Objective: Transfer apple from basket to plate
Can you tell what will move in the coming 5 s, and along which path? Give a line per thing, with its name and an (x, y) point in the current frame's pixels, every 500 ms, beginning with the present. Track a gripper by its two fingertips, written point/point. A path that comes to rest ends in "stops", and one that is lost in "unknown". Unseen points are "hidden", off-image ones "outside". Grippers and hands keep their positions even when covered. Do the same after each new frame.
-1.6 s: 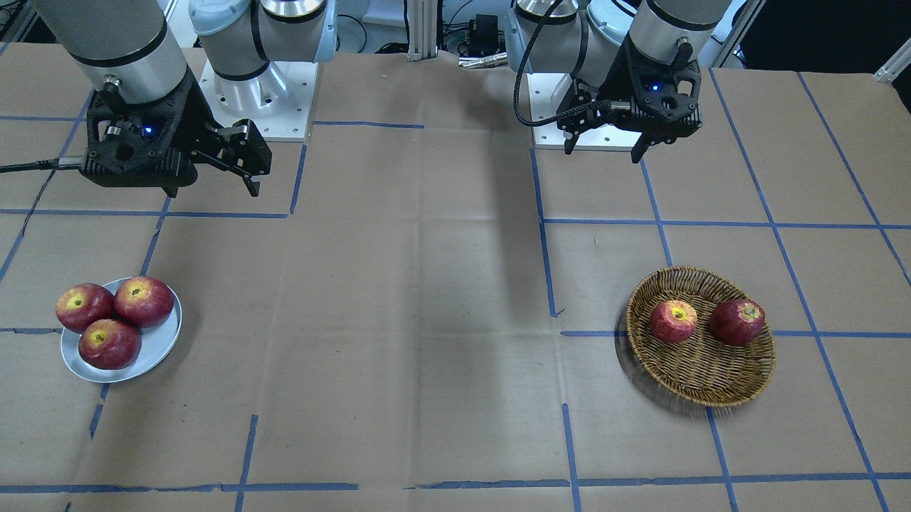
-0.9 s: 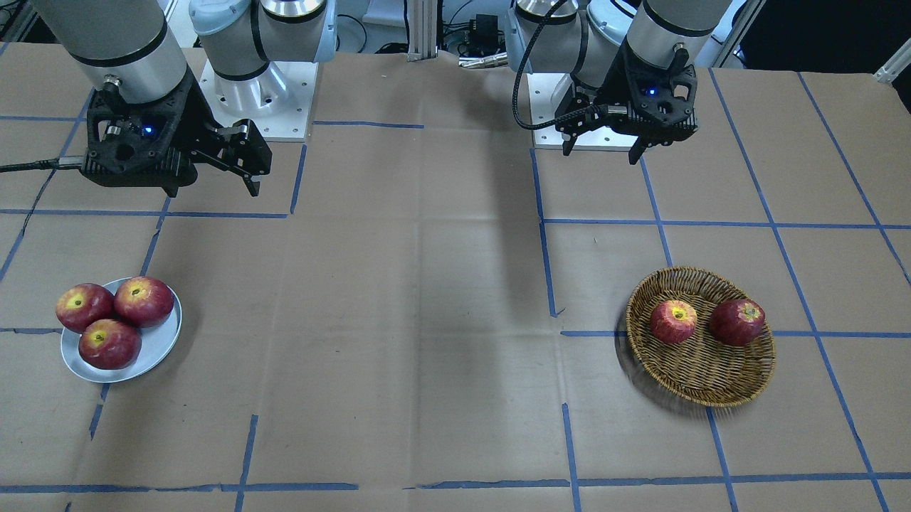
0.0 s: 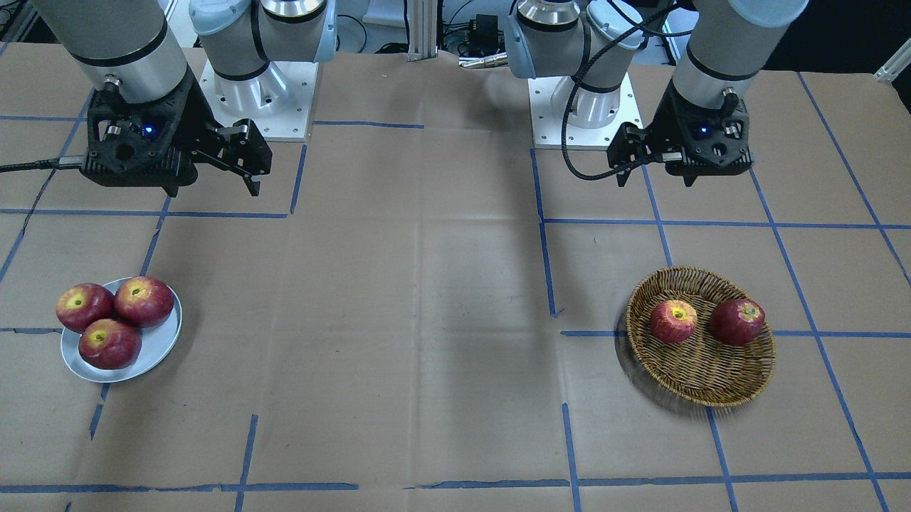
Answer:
red-yellow apple: (675, 320) (675, 320) (675, 320) (675, 320) (675, 320) (675, 320) (677, 323) (621, 322) (545, 320) (448, 321) (428, 325)
robot's left gripper: (683, 185)/(622, 185) (734, 268)/(676, 263) (727, 312)/(675, 302) (720, 335)/(669, 324) (710, 334)/(659, 324) (693, 326)/(647, 316) (687, 328)/(654, 322) (673, 328)/(639, 325) (559, 318)/(524, 316) (461, 320)/(425, 319) (442, 328)/(408, 326)

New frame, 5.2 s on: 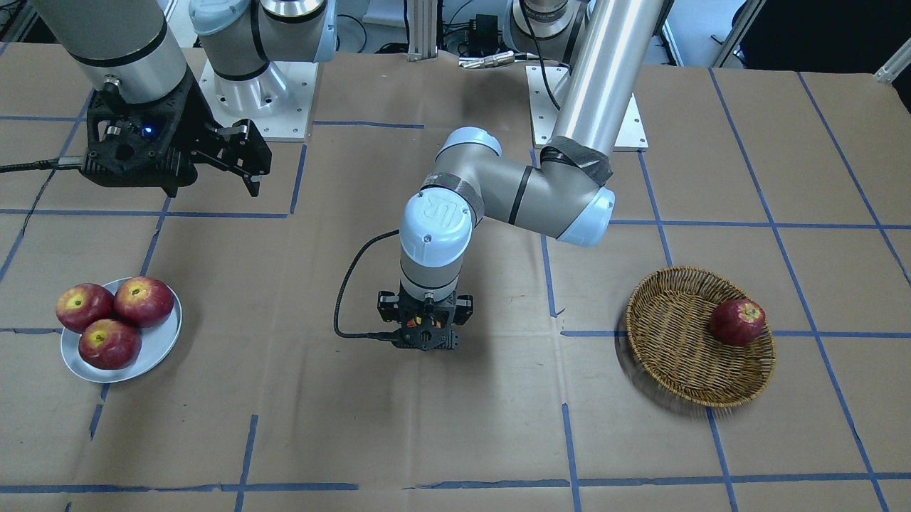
robot's left gripper: (439, 328)/(406, 327) (437, 329)/(404, 328) (443, 327)/(394, 324) (477, 308)/(418, 304) (602, 225)/(537, 220) (643, 171)/(577, 168) stops
robot's right gripper: (254, 190)/(180, 191) (254, 190)/(180, 191) (253, 190)/(180, 191) (253, 190)/(179, 191) (253, 194)/(179, 195) (282, 229)/(210, 228) (382, 277)/(318, 275) (437, 311)/(383, 310) (442, 321)/(391, 322) (444, 334)/(394, 334) (442, 332)/(397, 332)

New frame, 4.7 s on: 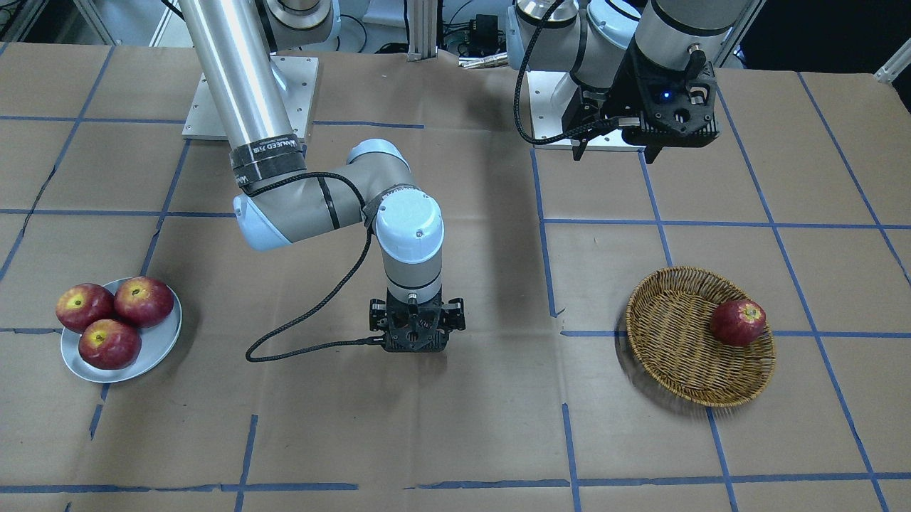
red-yellow apple: hidden hidden hidden (283, 293) (186, 290) (76, 286) (73, 290) (81, 294) (89, 298) stops
robot's left gripper: (643, 160)/(578, 157) (641, 166)/(576, 163) (629, 174)/(567, 171) (626, 173)/(566, 170) (630, 178)/(568, 174) (630, 178)/(567, 174) (632, 175)/(569, 172) (632, 174)/(568, 170) stops
robot's right gripper: (444, 333)/(394, 333) (439, 333)/(401, 333) (427, 324)/(392, 324) (328, 297)/(287, 297) (177, 293)/(134, 297) (102, 287)/(59, 295) (110, 294)/(69, 301) (119, 302)/(80, 309) (121, 303)/(72, 312) (112, 290)/(47, 302) (124, 254)/(49, 264)

